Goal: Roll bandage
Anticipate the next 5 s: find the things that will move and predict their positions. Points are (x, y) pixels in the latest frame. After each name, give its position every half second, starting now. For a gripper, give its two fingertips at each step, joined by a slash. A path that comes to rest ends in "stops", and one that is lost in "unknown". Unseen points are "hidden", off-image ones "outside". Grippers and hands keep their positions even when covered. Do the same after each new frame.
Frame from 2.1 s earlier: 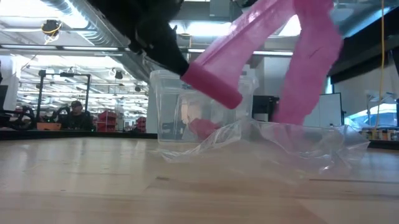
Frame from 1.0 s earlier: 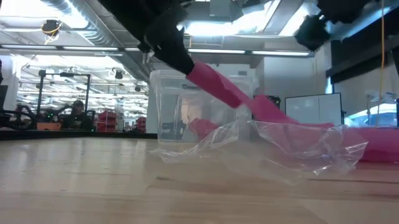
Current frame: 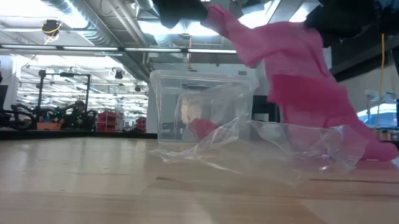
pink bandage: (302, 87) (265, 109) (287, 84) (330, 78) (340, 76) (320, 33) (287, 54) (266, 83) (264, 89) (248, 90) (238, 89)
clear plastic wrapper: (273, 149) (273, 149) (273, 149) (273, 149) (273, 149) (273, 149) (273, 149) (273, 149) (257, 149) (252, 149) (252, 149)
robot's left gripper: (209, 17)/(209, 17) (204, 23)/(204, 23) outside outside outside (229, 3)/(229, 3) (236, 21)/(236, 21) (231, 16)/(231, 16) outside outside outside
robot's right gripper: (308, 23)/(306, 25) outside (301, 13)/(289, 24) outside/(297, 2) outside outside (284, 6)/(282, 12) (315, 45)/(304, 61) outside outside outside

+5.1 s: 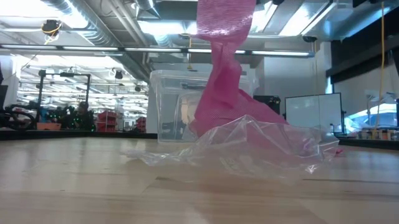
pink bandage: (237, 88) (249, 88) (260, 88) (276, 85) (285, 81) (265, 86) (268, 86) (268, 84) (265, 83) (263, 82) (260, 82)

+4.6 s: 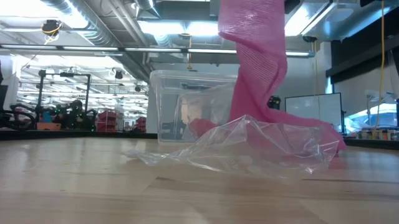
pink bandage: (263, 82) (259, 82) (258, 82) (251, 82) (259, 88) (244, 79) (229, 69) (220, 59) (217, 59) (216, 64) (212, 72)
robot's right gripper: outside outside outside outside outside (281, 27)/(275, 34) (265, 18)/(257, 39) outside/(244, 19) (228, 8)/(230, 28) (233, 46)/(233, 47) (239, 27)/(238, 35)

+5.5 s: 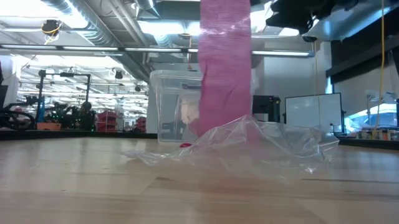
pink bandage: (224, 72) (227, 72) (228, 72) (221, 71) (231, 70) (272, 65) (394, 14) hidden hidden hidden (256, 8)
robot's right gripper: (270, 9)/(265, 23) (245, 45)/(246, 52) (224, 36)/(225, 47) (218, 41)/(217, 44) outside outside outside outside outside outside (240, 36)/(241, 37)

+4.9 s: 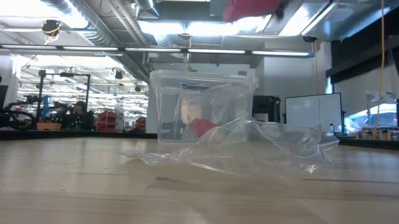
pink bandage: (252, 5) (272, 18) (284, 35) (286, 36) (287, 37) (287, 36) (287, 36) (287, 37) (283, 43) (275, 56) (267, 69)
robot's left gripper: outside outside (261, 31)/(262, 30) (258, 40)/(259, 39) stops
robot's right gripper: (241, 20)/(242, 20) (254, 72)/(255, 81) (246, 52)/(251, 67) (269, 21)/(270, 36) (287, 28)/(284, 58) (299, 10)/(292, 42) outside/(283, 27) (285, 20)/(276, 54) (256, 2)/(251, 27) (281, 3)/(269, 30) (309, 20)/(287, 45)

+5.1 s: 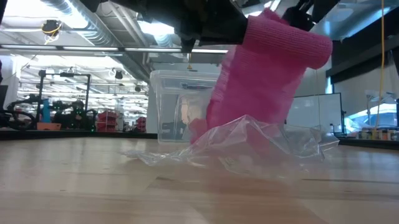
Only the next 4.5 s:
pink bandage: (265, 72) (259, 66) (254, 38) (247, 7) (239, 20) (265, 73) (267, 73) (276, 76) (266, 73) (264, 73)
robot's left gripper: (258, 39)/(258, 38) (258, 38)/(259, 38) outside outside outside outside outside outside outside outside
robot's right gripper: (316, 19)/(292, 45) (291, 24)/(266, 40) outside (326, 1)/(306, 17) (324, 2)/(304, 18) outside/(303, 17) (320, 50)/(302, 62) (324, 78)/(303, 98) (279, 51)/(275, 75) (261, 71)/(265, 84)

